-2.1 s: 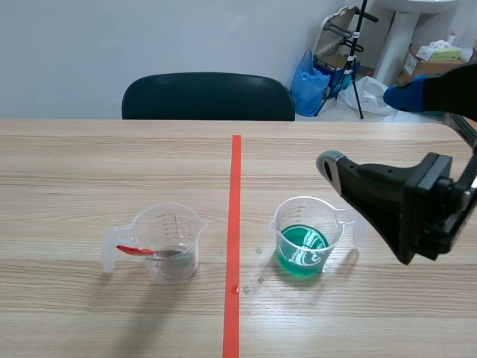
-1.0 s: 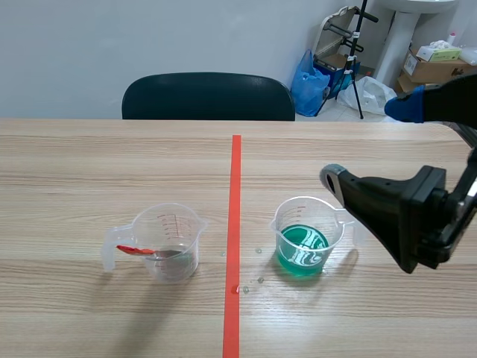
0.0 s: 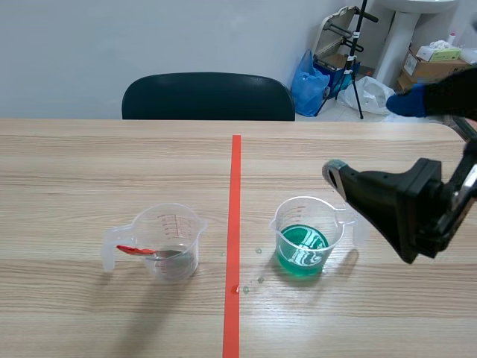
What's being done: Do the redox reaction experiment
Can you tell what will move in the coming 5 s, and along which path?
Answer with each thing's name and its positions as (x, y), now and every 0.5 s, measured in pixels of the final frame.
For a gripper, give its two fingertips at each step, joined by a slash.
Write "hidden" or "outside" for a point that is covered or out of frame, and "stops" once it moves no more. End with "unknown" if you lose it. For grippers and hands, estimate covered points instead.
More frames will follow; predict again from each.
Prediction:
metal strip with red tab: (155, 253) (155, 253) (155, 253) (156, 247) (158, 238) (160, 229) (160, 219) (161, 201) (146, 169) (136, 138) (127, 127)
robot's right gripper: (338, 164)/(398, 106) (286, 176)/(333, 123) (198, 228)/(231, 152) (146, 252)/(178, 171) (149, 221)/(164, 185) (154, 202)/(155, 200) (159, 172)/(160, 170) (149, 151)/(150, 149) (129, 106)/(130, 105) (111, 68)/(112, 66) (111, 50)/(113, 48)

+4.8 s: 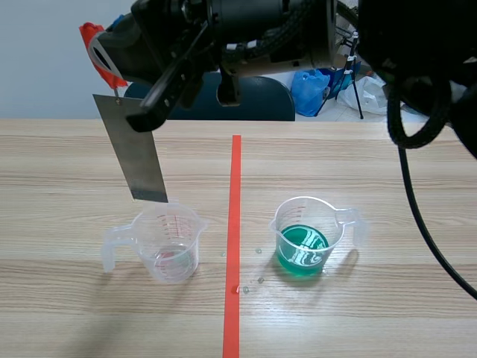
robot's right gripper: (109, 48)/(111, 47) (111, 50)/(113, 48) (111, 50)/(113, 48) (110, 48)/(112, 46) (110, 48)/(112, 46) (110, 48)/(112, 46) (110, 48)/(112, 46) (110, 48)/(112, 46) (110, 48)/(112, 46) (110, 48)/(112, 46) (123, 43)/(125, 42)

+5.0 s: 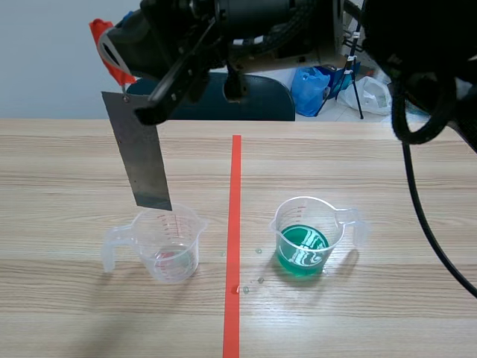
metal strip with red tab: (132, 128) (217, 132) (301, 136) (317, 148) (333, 146) (332, 148) stops
robot's right gripper: (123, 43)/(125, 42) (239, 48)/(240, 46) (318, 63)/(320, 61) (341, 99)/(342, 97) (350, 81)/(351, 80) stops

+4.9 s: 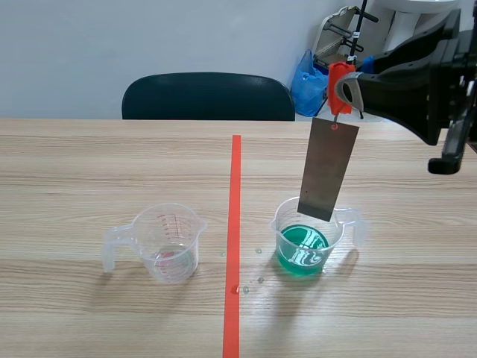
robot's left gripper: outside outside outside outside (70, 235)/(70, 235) (226, 209)/(226, 209) (276, 193)/(276, 193) (291, 184)/(291, 184) (263, 188)/(263, 188) (32, 234)/(32, 234) outside

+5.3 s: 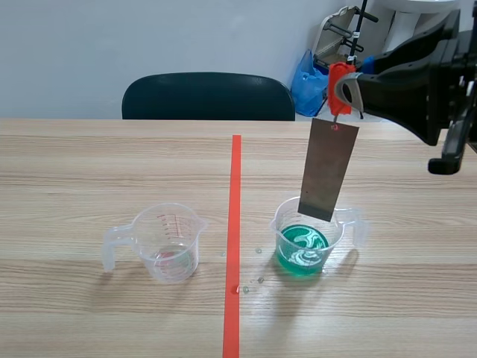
metal strip with red tab: (331, 151) (330, 151) (330, 151) (330, 151) (330, 151) (330, 151) (330, 151) (330, 151) (329, 152) (324, 162) (320, 185)
robot's right gripper: (350, 82)/(351, 81) (350, 82)/(351, 81) (350, 82)/(351, 81) (350, 82)/(351, 81) (350, 82)/(351, 81) (350, 82)/(351, 81) (350, 82)/(351, 81) (350, 82)/(351, 81) (350, 82)/(351, 81) (339, 94)/(340, 92) (335, 132)/(336, 130)

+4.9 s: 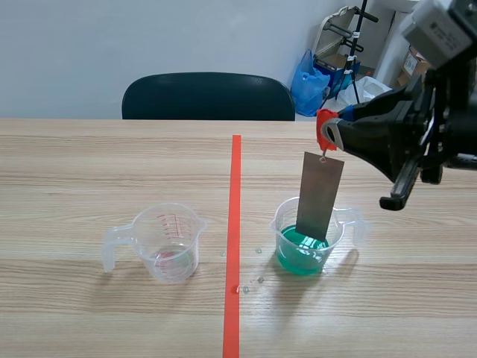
metal strip with red tab: (320, 182) (319, 198) (317, 204) stops
robot's right gripper: (334, 125)/(335, 124) (338, 154)/(339, 152) (332, 161)/(333, 160) stops

